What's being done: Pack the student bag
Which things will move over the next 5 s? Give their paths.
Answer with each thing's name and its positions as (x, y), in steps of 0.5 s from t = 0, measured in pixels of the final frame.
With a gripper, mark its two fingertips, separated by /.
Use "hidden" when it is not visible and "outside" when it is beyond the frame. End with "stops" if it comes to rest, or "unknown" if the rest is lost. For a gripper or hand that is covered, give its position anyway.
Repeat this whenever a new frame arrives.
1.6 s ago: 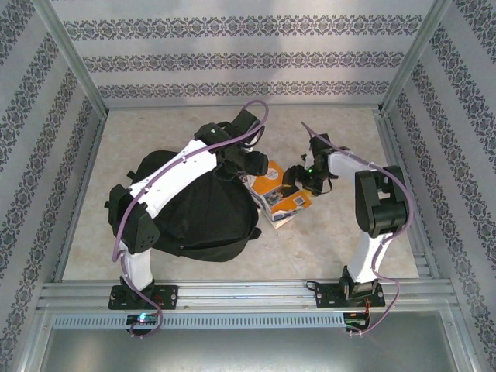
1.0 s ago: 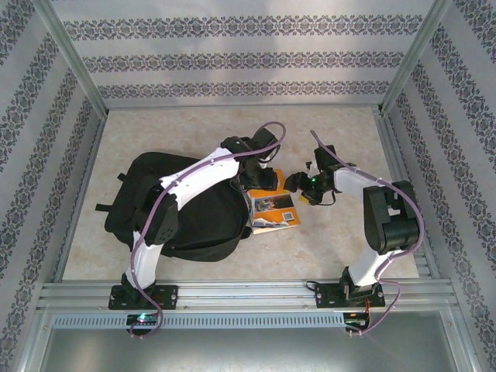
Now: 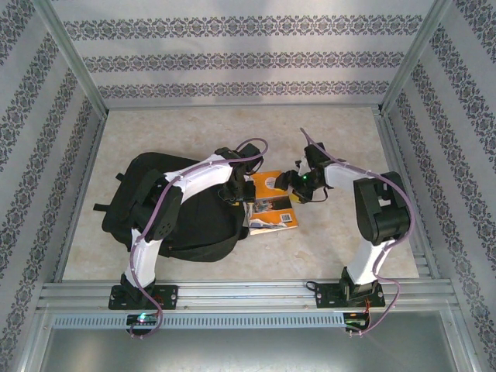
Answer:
orange paperback book: (270, 202) (268, 201) (269, 194) (272, 176) (263, 154) (247, 136) (245, 138) (242, 139) (241, 144) (243, 150) (243, 154)
robot's left gripper: (239, 204)/(249, 203) (238, 205)/(247, 204) (237, 201)/(248, 200) (221, 172)/(242, 170) (213, 159)/(239, 166) (204, 158)/(228, 163) (216, 150)/(224, 147) (220, 148)/(223, 143) (223, 143)/(223, 137) (224, 143)/(223, 139) (226, 151)/(227, 150)
robot's right gripper: (275, 189)/(288, 197) (273, 184)/(280, 194) (274, 198)/(276, 199) (282, 176)/(284, 177) (272, 159)/(273, 159) (261, 140)/(261, 141) (259, 144)/(259, 145) (257, 143)/(257, 144) (254, 147)/(254, 147) (256, 152)/(256, 153) (257, 156)/(257, 157)

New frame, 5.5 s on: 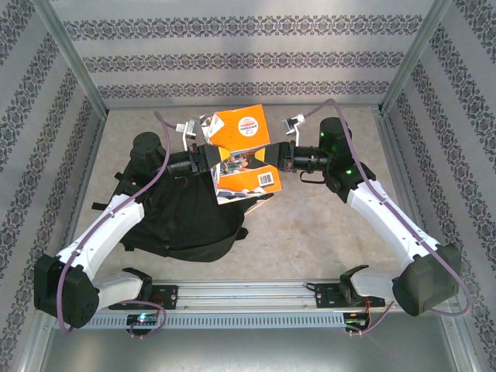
orange paperback book: (243, 155) (239, 127) (236, 100) (240, 100) (263, 114) (267, 143) (271, 172) (270, 175) (265, 174) (250, 181) (248, 185)
robot's left gripper: (230, 154)/(230, 154) (222, 130)/(222, 130) (223, 108)/(224, 107) (228, 108)/(228, 107) (219, 130)/(225, 126) (184, 179)/(205, 177) (166, 195)/(187, 198) (175, 198)/(177, 199) (170, 182)/(170, 182) (175, 182)/(176, 182) (174, 179)/(174, 179)
robot's right gripper: (256, 156)/(256, 157) (260, 131)/(262, 139) (252, 119)/(249, 128) (251, 114)/(250, 118) (273, 127)/(273, 128) (282, 173)/(284, 174) (279, 181)/(281, 183) (277, 178)/(278, 180) (279, 175)/(281, 177) (256, 181)/(258, 183) (255, 187)/(256, 190)

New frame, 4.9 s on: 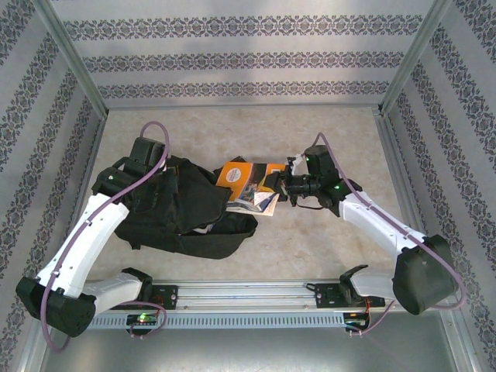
orange paperback book: (250, 187) (243, 176) (243, 176) (243, 176) (243, 178) (235, 187) stops
robot's left gripper: (174, 179)/(174, 179) (173, 171)/(193, 169) (210, 179)/(233, 180) (215, 178)/(230, 179) (216, 174)/(217, 175) (204, 170)/(226, 171) (219, 177)/(244, 177) (206, 185)/(229, 187) (193, 179)/(215, 183) (189, 182)/(196, 184) (185, 176)/(185, 177)
robot's right gripper: (259, 187)/(260, 189) (250, 177)/(250, 179) (248, 175)/(249, 177) (247, 175)/(248, 178) (249, 177)/(249, 179) (243, 189)/(243, 191) stops

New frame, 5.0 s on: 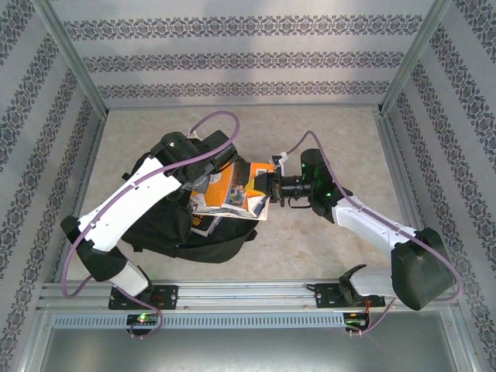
orange paperback book: (233, 190) (238, 195) (239, 198) (231, 207) (203, 201) (177, 207) (178, 214) (185, 210) (189, 208) (189, 208) hidden
dark brown paperback book: (243, 186) (243, 186) (243, 186) (243, 186) (243, 186) (243, 186) (243, 186) (243, 186) (243, 186) (246, 188) (259, 198)
robot's left gripper: (185, 176)/(186, 176) (180, 180)/(201, 186) (190, 185)/(190, 185) (185, 173)/(186, 173) (191, 171)/(191, 171) (196, 169)/(197, 169) (180, 174)/(181, 174) (190, 196)/(191, 196) (200, 208)/(200, 208) (200, 213)/(200, 213) (190, 207)/(191, 207)
robot's right gripper: (246, 188)/(247, 190) (252, 195)/(252, 197) (252, 195)/(253, 197) (248, 208)/(249, 210) (218, 196)/(220, 198) (182, 198)/(186, 202) (198, 195)/(217, 202) (265, 185)/(270, 188) (263, 190)/(264, 190) (255, 188)/(255, 188) (276, 193)/(277, 193)

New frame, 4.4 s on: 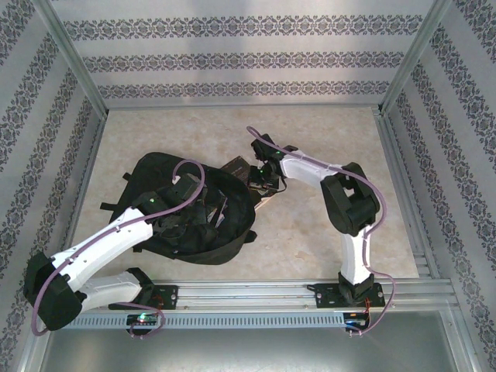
dark brown paperback book: (243, 186) (256, 196) (269, 206) (277, 212) (277, 212) (277, 212) (277, 212) (273, 212) (270, 212) (265, 212) (263, 206)
black backpack: (185, 208) (186, 207) (187, 205) (186, 204) (183, 204) (182, 205) (174, 203) stops
robot's left gripper: (200, 213)/(201, 213) (192, 210)/(192, 210) (192, 198)/(193, 198) (228, 174)/(247, 178) (267, 200)/(283, 204) (257, 211)/(274, 218) (239, 209)/(252, 214) (243, 212)/(246, 213) (242, 214)/(242, 214) stops
robot's right gripper: (253, 187)/(254, 187) (270, 189)/(271, 190) (286, 219)/(287, 219) (299, 204)/(304, 206) (304, 207)/(309, 210) (301, 208)/(308, 214) (288, 201)/(300, 208) (279, 199)/(288, 207) (277, 200)/(285, 207) (276, 196)/(283, 203) (263, 203)/(269, 211)

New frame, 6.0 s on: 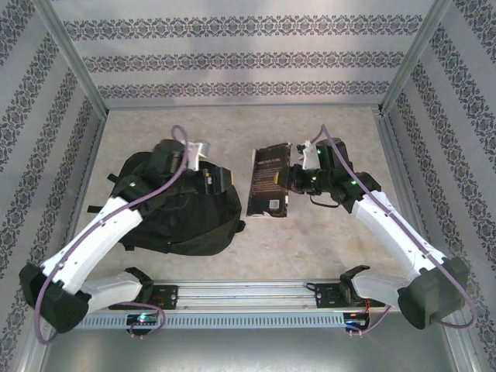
dark brown paperback book: (270, 181) (251, 179) (237, 179) (239, 181) (242, 181) (244, 181) (241, 160) (236, 135) (242, 134) (265, 160) (284, 184)
robot's left gripper: (214, 178)/(233, 178) (217, 181)/(230, 183) (228, 177)/(229, 179) (228, 178)/(228, 179) (227, 171)/(226, 172) (236, 178)/(236, 178) (229, 150)/(229, 150) (227, 135)/(227, 135) (223, 135)/(223, 134) (203, 171)/(215, 167) (190, 198)/(213, 192)
robot's right gripper: (275, 180)/(277, 181) (248, 171)/(249, 171) (250, 176)/(250, 177) (254, 178)/(254, 178) (259, 177)/(259, 177) (258, 179)/(259, 179) (269, 166)/(274, 169) (250, 148)/(253, 151) (249, 142)/(250, 143) (286, 171)/(288, 171) (292, 192)/(295, 193)

